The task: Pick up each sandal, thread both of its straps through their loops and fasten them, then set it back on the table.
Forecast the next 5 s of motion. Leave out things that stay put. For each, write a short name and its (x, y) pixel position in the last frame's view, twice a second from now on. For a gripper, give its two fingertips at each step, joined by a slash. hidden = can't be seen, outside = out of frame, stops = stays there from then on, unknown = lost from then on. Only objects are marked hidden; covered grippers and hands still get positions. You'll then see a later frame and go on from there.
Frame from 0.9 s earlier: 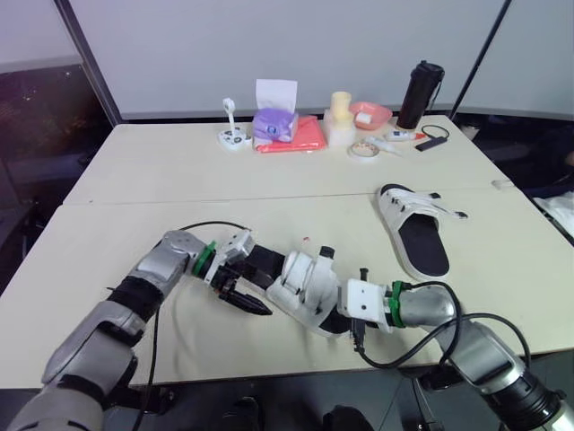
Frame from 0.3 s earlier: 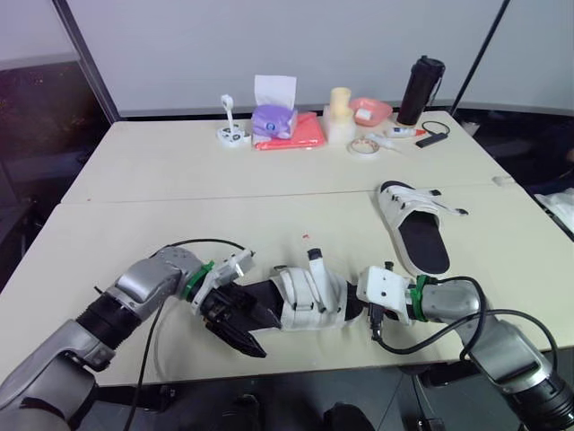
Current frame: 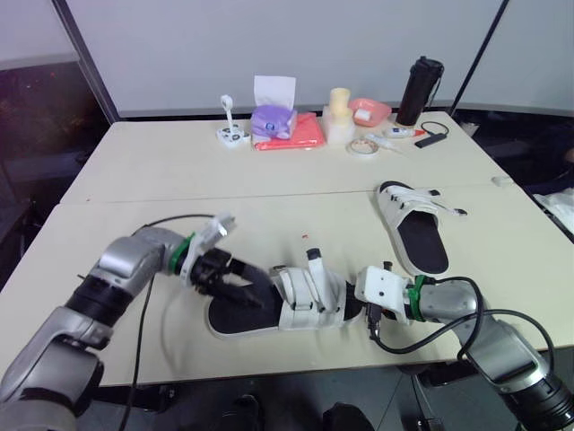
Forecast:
left gripper: (264, 305)/(272, 283) (318, 260)/(312, 241) (326, 258)/(326, 254) (335, 263)/(335, 259) (332, 254)/(331, 251) (329, 251)/(328, 249) (324, 259)/(322, 254) (319, 266)/(315, 259) (317, 271)/(307, 250) (293, 263)/(284, 236) (274, 278)/(275, 240)

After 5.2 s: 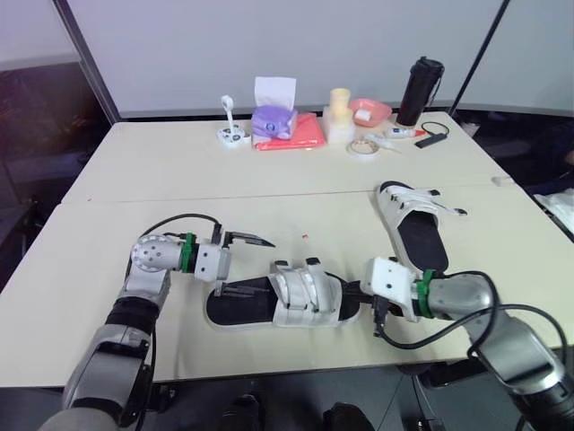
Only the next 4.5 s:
white sandal with black insole: (283, 299) (283, 299) (277, 282) (272, 265) (266, 244) (263, 214) (267, 220) (269, 226) (273, 239) (275, 247)
left gripper: (268, 291)/(275, 246) (289, 294)/(296, 260) (290, 273)/(294, 245) (291, 253)/(292, 231) (286, 227)/(285, 211) (263, 190)/(261, 176) (267, 198)/(259, 182) (273, 212)/(252, 190) (277, 241)/(258, 218) (279, 259)/(261, 235)
right gripper: (327, 288)/(328, 285) (356, 241)/(357, 237) (353, 235)/(354, 231) (351, 229)/(352, 226) (348, 225)/(349, 221) (342, 228)/(343, 224) (341, 230)/(342, 226) stops

